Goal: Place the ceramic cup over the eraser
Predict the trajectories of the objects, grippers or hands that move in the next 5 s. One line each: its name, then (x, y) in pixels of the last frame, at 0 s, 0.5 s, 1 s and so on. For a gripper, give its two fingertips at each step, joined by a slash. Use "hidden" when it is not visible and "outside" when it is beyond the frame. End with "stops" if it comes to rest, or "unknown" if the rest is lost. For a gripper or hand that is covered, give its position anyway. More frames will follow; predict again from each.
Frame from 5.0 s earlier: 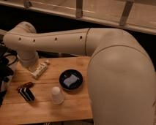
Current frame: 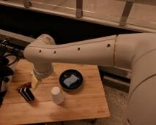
robot gripper: (33, 89)/(51, 79) (34, 90)/(52, 80) (35, 90)/(53, 82) (36, 91)/(54, 83) (37, 92)/(56, 84) (38, 93)/(57, 85) (39, 94)/(58, 86) (40, 95)/(59, 87) (41, 95)/(60, 88) (41, 96)/(61, 89) (42, 97)/(62, 91)

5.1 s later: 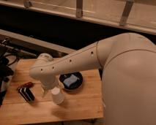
white ceramic cup: (58, 96) (56, 94) (55, 91) (54, 89) (52, 87) (51, 85) (50, 83) (48, 81) (47, 78) (46, 76) (44, 75)
robot gripper: (43, 97)/(63, 91) (42, 95)/(62, 89) (42, 93)/(61, 87) (41, 91)/(60, 85) (41, 89)/(59, 83) (41, 86)/(57, 82) (40, 84)/(56, 80) (40, 82)/(55, 78) (39, 80)/(54, 76) (39, 78)/(53, 74) (38, 76)/(51, 73)

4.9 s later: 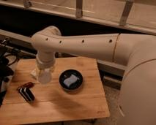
white ceramic cup: (45, 74) (43, 76) (41, 77) (39, 79) (36, 80) (34, 81) (32, 83) (30, 84) (28, 85) (26, 87) (24, 88)
robot gripper: (38, 76)/(52, 72) (36, 77)/(50, 74) (34, 78)/(48, 75) (32, 80)/(45, 76) (30, 81)/(43, 77) (27, 82)/(41, 78) (25, 83)/(39, 79) (23, 85)/(37, 80) (21, 86)/(35, 81) (19, 87)/(33, 82) (17, 88)/(31, 83)

